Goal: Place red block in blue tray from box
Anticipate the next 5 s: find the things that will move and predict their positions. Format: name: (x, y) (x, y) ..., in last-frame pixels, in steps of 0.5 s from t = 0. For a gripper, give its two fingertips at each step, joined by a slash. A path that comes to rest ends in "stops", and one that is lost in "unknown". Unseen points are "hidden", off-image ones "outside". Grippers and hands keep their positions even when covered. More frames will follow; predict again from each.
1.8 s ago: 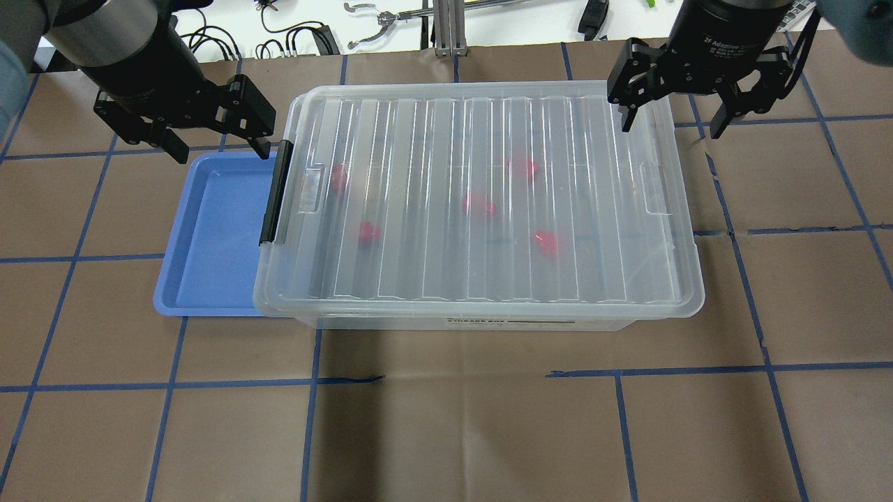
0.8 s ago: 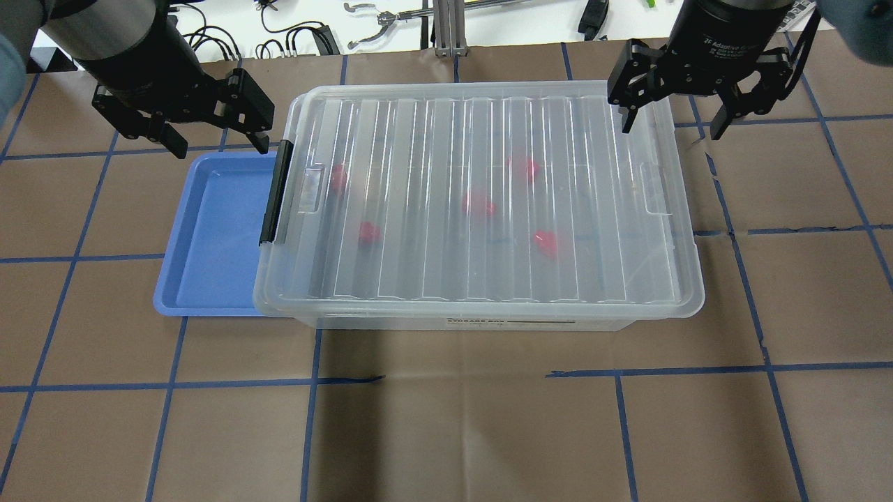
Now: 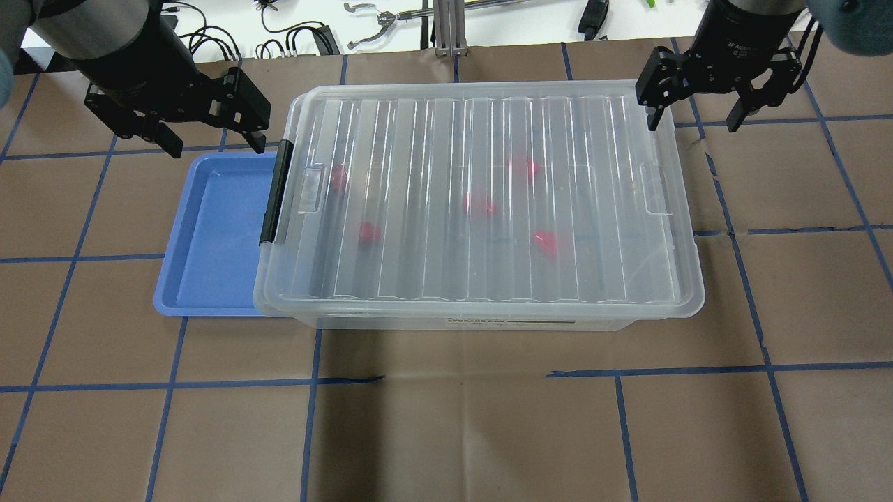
clear ribbed plastic lid: (480, 197) (480, 197) (480, 197) (485, 197) (499, 197) (526, 197) (548, 197) (583, 197) (610, 197) (637, 198) (658, 199)
robot's left gripper: (184, 151)/(259, 146) (177, 152)/(254, 148) (174, 154)/(251, 151) (175, 156)/(252, 153) (174, 155)/(251, 152) (174, 156)/(251, 153) (174, 156)/(251, 153) (174, 156)/(251, 153) (174, 156)/(251, 154) (190, 158)/(259, 173) (202, 152)/(244, 196)
robot's right gripper: (650, 126)/(724, 127) (678, 159)/(745, 162) (670, 192)/(732, 195) (670, 197)/(732, 198) (685, 199)/(747, 195) (715, 199)/(777, 194) (742, 200)/(804, 194) (772, 202)/(835, 193) (799, 202)/(863, 191) (829, 204)/outside (857, 209)/outside

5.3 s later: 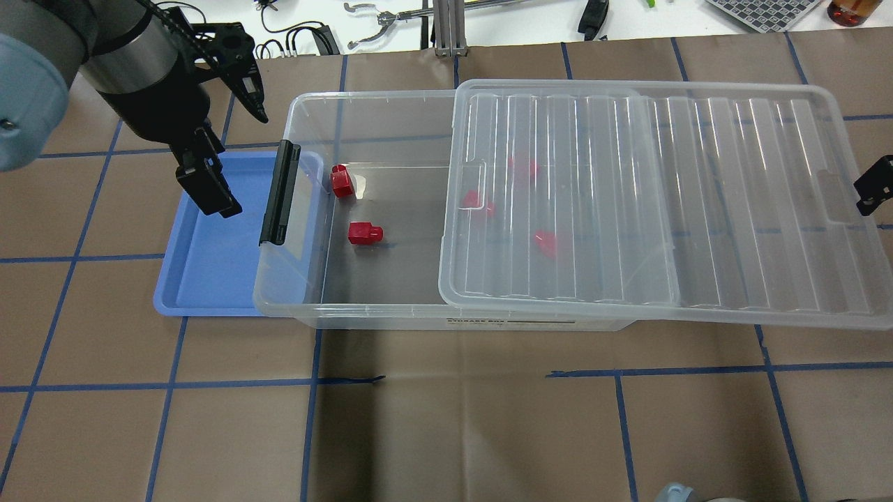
red block: (366, 233) (366, 233) (366, 233) (366, 233) (366, 233) (366, 233) (366, 233) (364, 226) (349, 206) (328, 180) (264, 162)
robot's left gripper: (216, 155)/(234, 210) (232, 156)/(236, 213) (286, 155)/(287, 208) (336, 164)/(336, 211) (355, 189)/(355, 233) (361, 205)/(361, 247) (361, 214)/(361, 253) (359, 223)/(359, 241) (346, 199)/(347, 216) (318, 166)/(319, 185) (258, 156)/(259, 175)
robot's right gripper: (865, 209)/outside (870, 205)/outside (866, 172)/outside (790, 132)/(877, 131) (694, 121)/(780, 125) (618, 130)/(702, 140) (613, 134)/(696, 140) (617, 135)/(698, 140) (622, 133)/(705, 137) (625, 129)/(708, 134) (639, 127)/(721, 131)

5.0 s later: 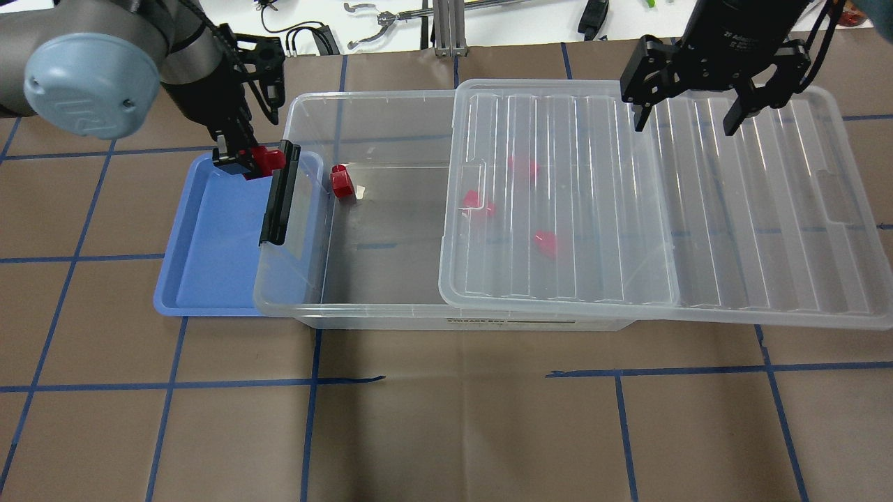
clear ribbed plastic lid: (661, 199) (661, 199) (661, 199) (661, 199) (661, 199) (661, 199) (661, 199) (652, 197) (639, 196) (624, 195) (608, 193)
red block: (264, 162) (214, 169) (197, 189) (217, 209) (229, 222) (237, 230) stops
robot's left gripper: (258, 156)/(259, 175) (182, 162)/(179, 180) (190, 180)/(187, 196) (222, 211)/(219, 226) (234, 222)/(231, 239) (226, 200)/(220, 239) (196, 178)/(188, 221) (174, 156)/(162, 208) (169, 156)/(178, 206) (165, 163)/(217, 192) (167, 170)/(238, 179)
robot's right gripper: (639, 127)/(721, 131) (766, 118)/(849, 118) (880, 139)/outside outside outside outside outside (878, 237)/outside (854, 231)/outside (839, 228)/outside (822, 224)/(888, 234)

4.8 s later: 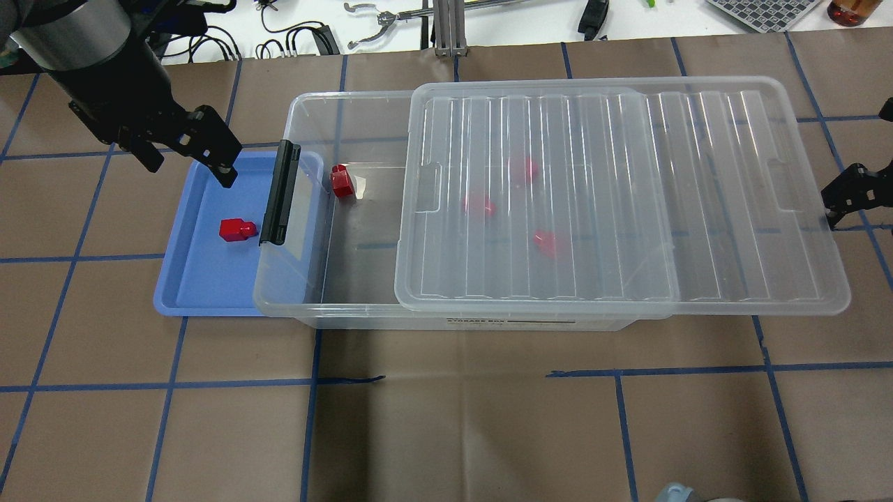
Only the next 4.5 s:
clear ribbed plastic lid: (614, 194) (595, 192) (571, 192) (544, 192) (523, 192) (498, 193) (484, 194) stops
robot's left gripper: (162, 167)/(229, 181) (179, 167)/(253, 169) (187, 163)/(261, 164) (185, 162)/(259, 164) (188, 160)/(263, 162) (189, 160)/(263, 162) (191, 161)/(265, 163) (194, 160)/(267, 162) (199, 159)/(273, 163) (200, 156)/(274, 159)
robot's right gripper: (828, 226)/outside (807, 221)/(873, 229) (782, 220)/(845, 228) (756, 216)/(818, 223) (733, 215)/(794, 220) (710, 217)/(770, 223) (691, 218)/(749, 224) (702, 197)/(763, 201) (682, 145)/(752, 149) (611, 133)/(687, 137)

